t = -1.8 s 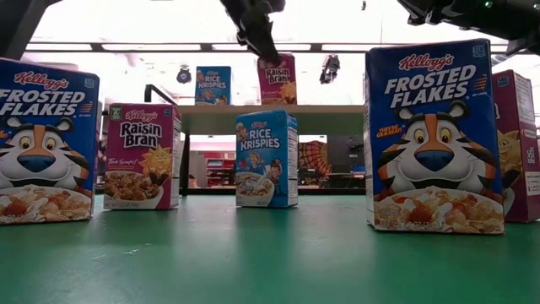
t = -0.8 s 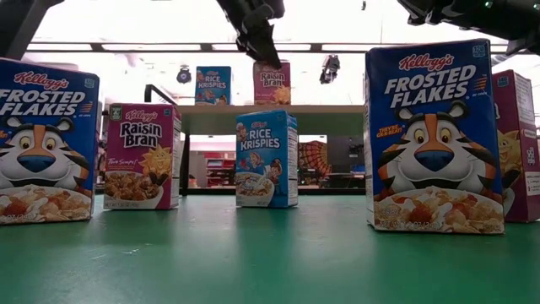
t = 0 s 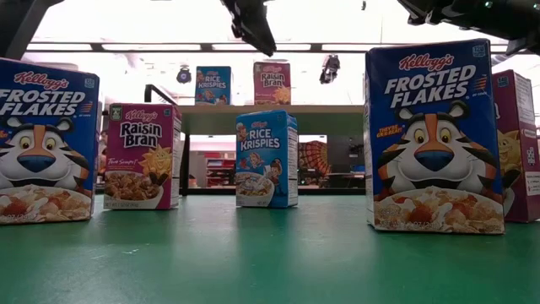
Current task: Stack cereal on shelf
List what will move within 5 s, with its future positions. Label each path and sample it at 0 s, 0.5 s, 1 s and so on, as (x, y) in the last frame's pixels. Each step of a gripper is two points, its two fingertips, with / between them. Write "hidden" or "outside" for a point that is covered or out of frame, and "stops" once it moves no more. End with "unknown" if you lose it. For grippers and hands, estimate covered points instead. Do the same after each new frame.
purple Raisin Bran box: (273, 89) (273, 89) (273, 89) (278, 87) (283, 90) stops
robot's left gripper: (270, 54)/(273, 49) (272, 72)/(274, 69) (273, 74)/(274, 72) (275, 72)/(276, 70) (283, 72)/(284, 71) (283, 76)/(285, 75) (283, 74)/(283, 73) (270, 54)/(269, 49) (269, 50)/(267, 46) (268, 73)/(268, 73) (267, 73)/(267, 73)

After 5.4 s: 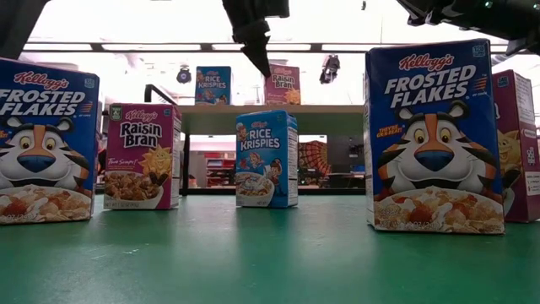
robot's left gripper: (267, 74)/(267, 74) (266, 74)/(266, 74) (261, 76)/(261, 76) (270, 87)/(270, 87) (283, 101)/(283, 101) (283, 99)/(283, 99) (285, 97)/(285, 97) (286, 93)/(286, 93) (288, 51)/(288, 51) outside (242, 3)/(242, 3)

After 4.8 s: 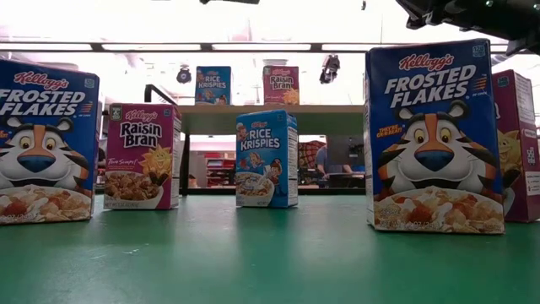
blue Frosted Flakes box: (433, 138) (433, 138) (433, 138) (433, 138) (433, 138) (433, 138) (433, 138) (432, 137) (432, 137) (429, 107) (418, 47)
robot's left gripper: outside (226, 0)/(226, 0) (207, 6)/(207, 6) (207, 5)/(207, 5) (207, 5)/(207, 5) (207, 5)/(207, 5) (207, 2)/(207, 2) stops
robot's right gripper: outside outside (326, 22)/(326, 22) (358, 53)/(358, 53) (382, 48)/(382, 48) (412, 42)/(411, 44) (397, 19)/(387, 53) (417, 47)/(401, 80) (421, 65)/(409, 87) (424, 62)/(413, 82) outside/(387, 5)

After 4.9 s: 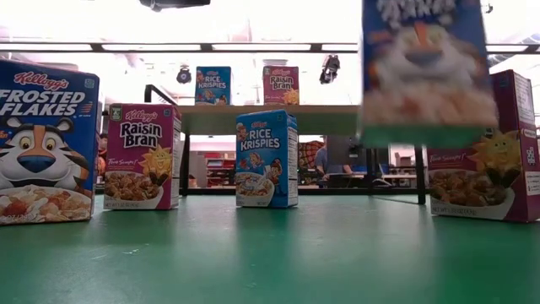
blue Frosted Flakes box: (425, 46) (391, 49) (358, 52) (338, 63) (341, 80) (343, 89) stops
robot's right gripper: outside/(401, 20) outside/(333, 10) (334, 12)/(333, 20) (336, 41)/(333, 44) (342, 64)/(339, 69) (339, 73)/(337, 77) (339, 73)/(337, 78) (339, 73)/(337, 79) (337, 67)/(335, 74) (323, 23)/(323, 34) outside

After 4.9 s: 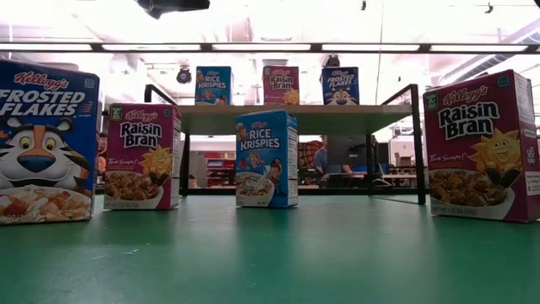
purple Raisin Bran box: (483, 149) (483, 149) (483, 149) (483, 149) (483, 149) (483, 142) (478, 109) (426, 51) (353, 40) (310, 48) (304, 70)
robot's right gripper: outside (382, 11)/(382, 14) (471, 35)/(476, 41) (455, 57)/(474, 72) (470, 103)/(485, 110) (467, 100)/(478, 106) (469, 97)/(478, 104) outside/(407, 3) outside (310, 19)/(313, 28) (301, 45)/(302, 51)

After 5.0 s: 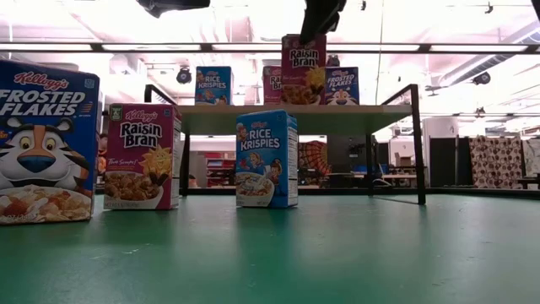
purple Raisin Bran box: (304, 70) (303, 72) (303, 73) (303, 73) (300, 74) (291, 77) (285, 78) stops
robot's left gripper: (207, 2)/(207, 2) (207, 2)/(207, 2) (207, 2)/(207, 2) (207, 3)/(207, 3) (207, 3)/(207, 3) (215, 8)/(215, 8) (233, 29)/(233, 29) (245, 55)/(245, 55) (248, 64)/(248, 64) stops
robot's right gripper: (301, 45)/(302, 51) (297, 48)/(298, 55) (295, 24)/(297, 35) (328, 18)/(327, 26) (329, 57)/(329, 57) (308, 68)/(308, 68) (320, 67)/(320, 67) (316, 81)/(316, 81) (301, 87)/(301, 87) (301, 86)/(301, 86) (317, 81)/(317, 81)

